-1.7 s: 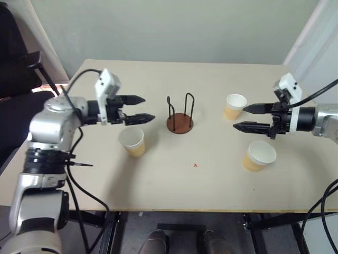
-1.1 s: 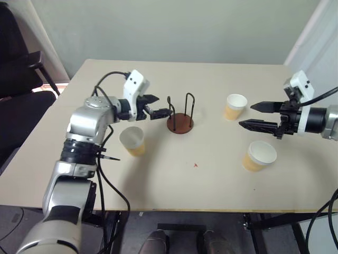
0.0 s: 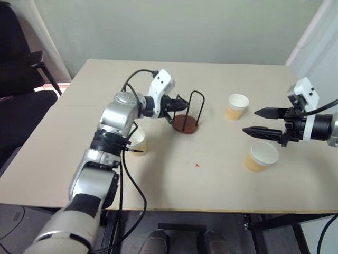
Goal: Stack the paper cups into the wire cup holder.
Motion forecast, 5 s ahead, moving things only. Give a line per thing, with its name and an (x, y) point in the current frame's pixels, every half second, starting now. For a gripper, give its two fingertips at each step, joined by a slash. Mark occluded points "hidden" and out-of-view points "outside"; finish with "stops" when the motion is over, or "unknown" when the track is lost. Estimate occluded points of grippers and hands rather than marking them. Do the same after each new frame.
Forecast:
wire cup holder with wooden base: (187, 115) (187, 118) (187, 118) (187, 118) (187, 118) (187, 118) (187, 118) (189, 117) (195, 131) (210, 151) (209, 153)
left gripper: (187, 103)/(189, 105) (185, 112)/(187, 113) (185, 115)/(190, 122) (179, 116)/(188, 128) (180, 118)/(189, 130) (187, 117)/(197, 129) (192, 116)/(203, 126) (196, 116)/(198, 118) (201, 130)/(203, 133) (213, 149)/(214, 154) (202, 146)/(201, 162)
right gripper: (254, 113)/(242, 130) (259, 116)/(247, 133) (261, 117)/(250, 134) (264, 118)/(252, 134) (266, 117)/(254, 134) (268, 117)/(256, 134) (264, 117)/(253, 136) (265, 114)/(254, 133) (271, 115)/(265, 139) (273, 120)/(265, 144) (270, 121)/(262, 146)

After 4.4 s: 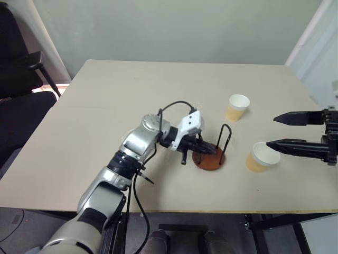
yellow and white paper cup: (235, 107) (235, 107) (235, 107) (235, 107) (235, 107) (235, 107) (235, 107) (240, 95) (224, 93) (219, 112) (214, 132)
left gripper: (215, 149)/(217, 152) (203, 148)/(202, 161) (198, 141)/(197, 164) (186, 114)/(189, 137) (175, 86)/(181, 110) (173, 83)/(180, 106) (175, 87)/(180, 111) (175, 91)/(178, 115) (183, 102)/(180, 128) (183, 104)/(180, 129) (183, 105)/(180, 131)
right gripper: (273, 120)/(266, 144) (271, 122)/(262, 146) (266, 119)/(259, 143) (254, 110)/(249, 130) (243, 100)/(238, 116) (235, 103)/(233, 114) (231, 109)/(231, 111) (240, 99)/(239, 102) (230, 98)/(227, 105) (225, 117)/(223, 123) (219, 135)/(221, 142)

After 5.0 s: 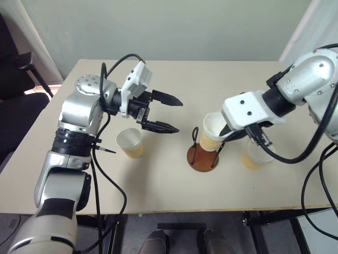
yellow and white paper cup: (214, 132) (204, 142) (199, 146) (198, 146) (198, 146) (198, 146) (198, 146) (198, 146) (201, 146) stops
yellow and white paper cup: (131, 143) (128, 143) (127, 143) (127, 143) (127, 143) (130, 142) (139, 136) (157, 119) (188, 113) (205, 120) (207, 129)
left gripper: (183, 105)/(180, 131) (157, 111)/(154, 138) (131, 123)/(127, 151) (121, 137)/(115, 164) (127, 143)/(122, 167) (132, 146)/(130, 157) (139, 143)/(138, 146) (158, 129)/(157, 132) (185, 124)/(184, 127) (201, 130)/(200, 133) (203, 137)/(201, 140)
right gripper: (219, 135)/(221, 142) (221, 124)/(225, 142) (224, 116)/(230, 137) (224, 111)/(230, 132) (223, 105)/(230, 128) (225, 100)/(232, 124) (232, 100)/(236, 122) (240, 103)/(242, 124) (245, 104)/(247, 126) (249, 105)/(250, 127) (252, 107)/(252, 129)

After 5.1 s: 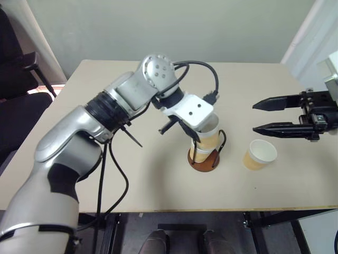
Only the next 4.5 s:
yellow and white paper cup: (206, 131) (207, 142) (206, 143) (206, 143) stops
yellow and white paper cup: (260, 155) (260, 155) (260, 155) (260, 155) (261, 146) (264, 133) (257, 115) (227, 119) (214, 129) (207, 138)
left gripper: (203, 139)/(201, 142) (210, 134)/(197, 146) (196, 127)/(184, 146) (181, 119)/(172, 146) (174, 119)/(165, 146) (169, 117)/(162, 144) (166, 115)/(160, 143) (167, 115)/(161, 142) (168, 115)/(161, 143) (167, 112)/(162, 139)
right gripper: (252, 107)/(252, 129) (255, 108)/(255, 131) (261, 125)/(261, 146) (267, 142)/(266, 161) (268, 141)/(267, 157) (269, 134)/(266, 144) (263, 120)/(258, 127) (234, 124)/(232, 132) (221, 133)/(222, 140) (219, 108)/(223, 131)

